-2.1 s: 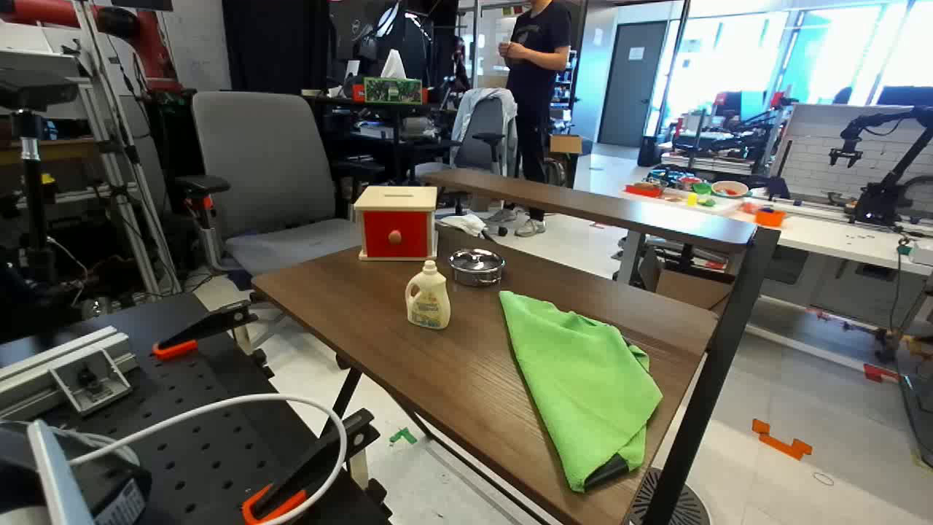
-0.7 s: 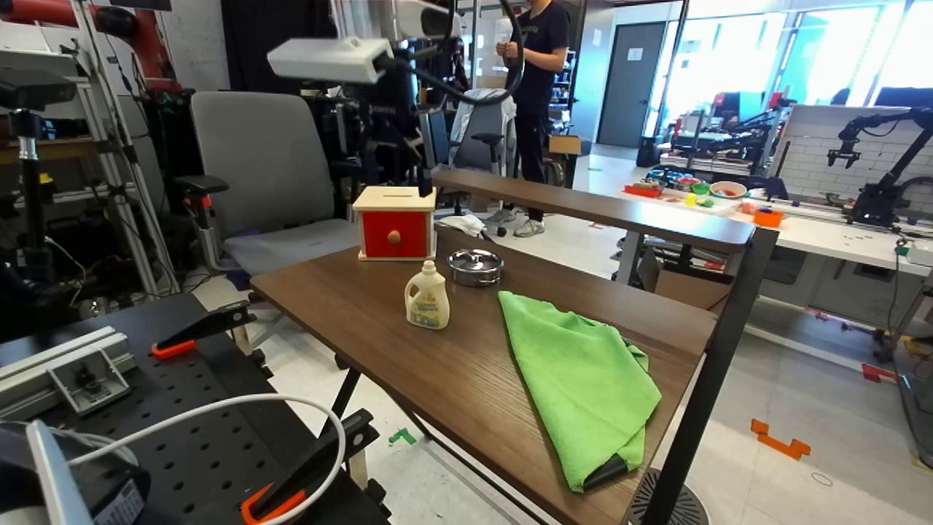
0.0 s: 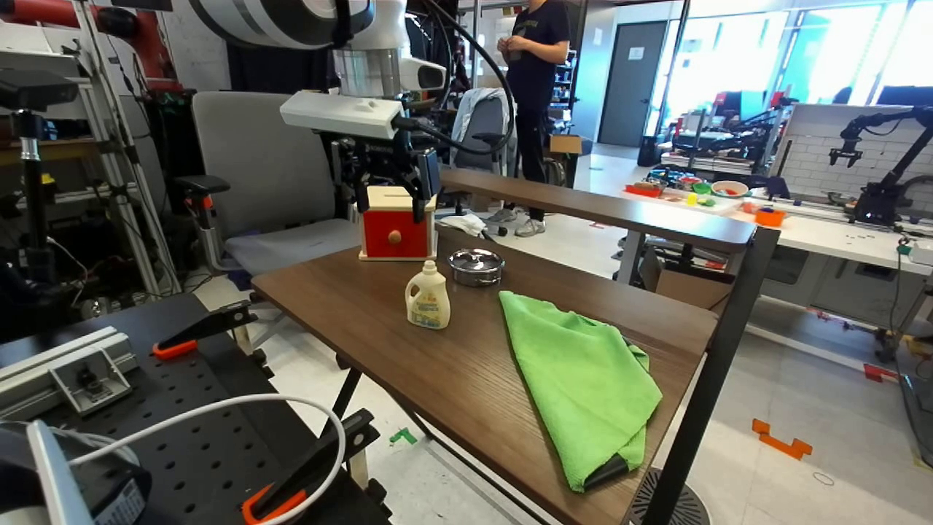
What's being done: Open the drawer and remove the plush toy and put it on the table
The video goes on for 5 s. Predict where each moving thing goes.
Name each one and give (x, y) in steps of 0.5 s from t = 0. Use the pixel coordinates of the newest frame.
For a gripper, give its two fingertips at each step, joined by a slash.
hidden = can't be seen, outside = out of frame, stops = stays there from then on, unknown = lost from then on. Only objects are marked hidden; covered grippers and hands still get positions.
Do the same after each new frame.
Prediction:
gripper: (417, 220)/(367, 211) (429, 220)/(379, 215) (398, 226)/(348, 224) (412, 227)/(363, 228) (423, 232)/(375, 235) (435, 236)/(387, 239) (426, 237)/(379, 238) (421, 245)/(390, 245) (403, 248)/(392, 248) (397, 254)/(396, 254) (395, 264)/(395, 264)

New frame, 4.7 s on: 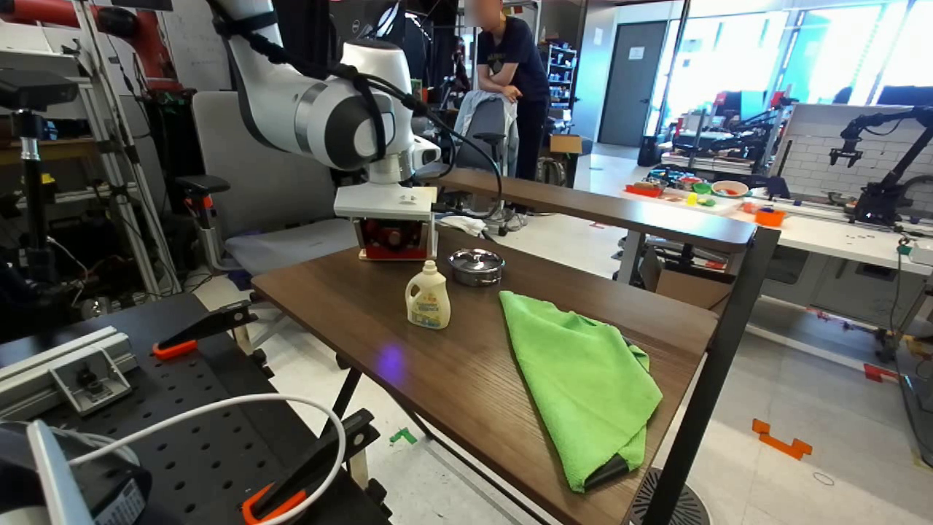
gripper: (396, 257)/(396, 257) (394, 271)/(394, 271) (404, 285)/(393, 285) (424, 260)/(386, 260) (428, 244)/(379, 245) (426, 238)/(381, 238) (407, 244)/(387, 244) (401, 244)/(388, 244) (401, 246)/(388, 246) (398, 252)/(385, 252) (395, 262)/(381, 262)

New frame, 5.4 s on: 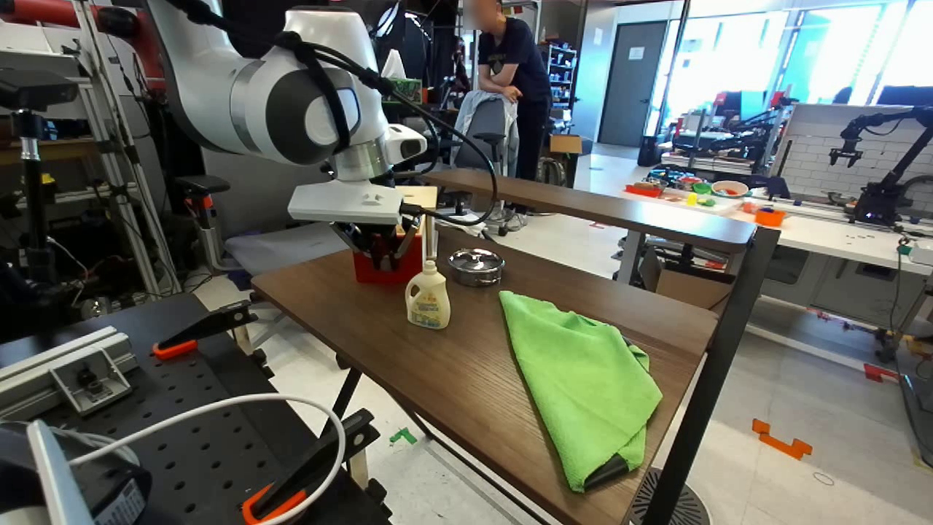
small tan plush toy: hidden hidden (386, 230) (386, 230) (386, 230) (386, 230) (386, 230) (386, 230) (409, 236) (438, 243) (467, 250)
gripper: (394, 266)/(380, 266) (397, 267)/(364, 265) (407, 218)/(354, 220) (406, 200)/(355, 200) (408, 208)/(361, 203) (405, 225)/(364, 215) (406, 232)/(373, 221) (402, 235)/(387, 230) (409, 214)/(405, 212) (444, 194)/(440, 192) (481, 239)/(476, 237)

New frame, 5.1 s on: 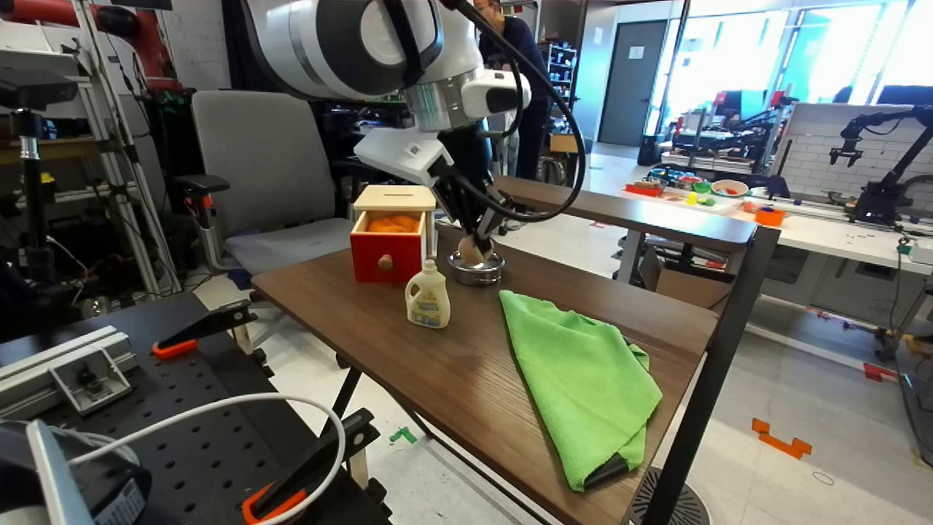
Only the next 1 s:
small tan plush toy: (471, 251) (465, 299) (466, 305)
gripper: (483, 248)/(478, 246) (473, 312)/(461, 303) (474, 315)/(468, 311)

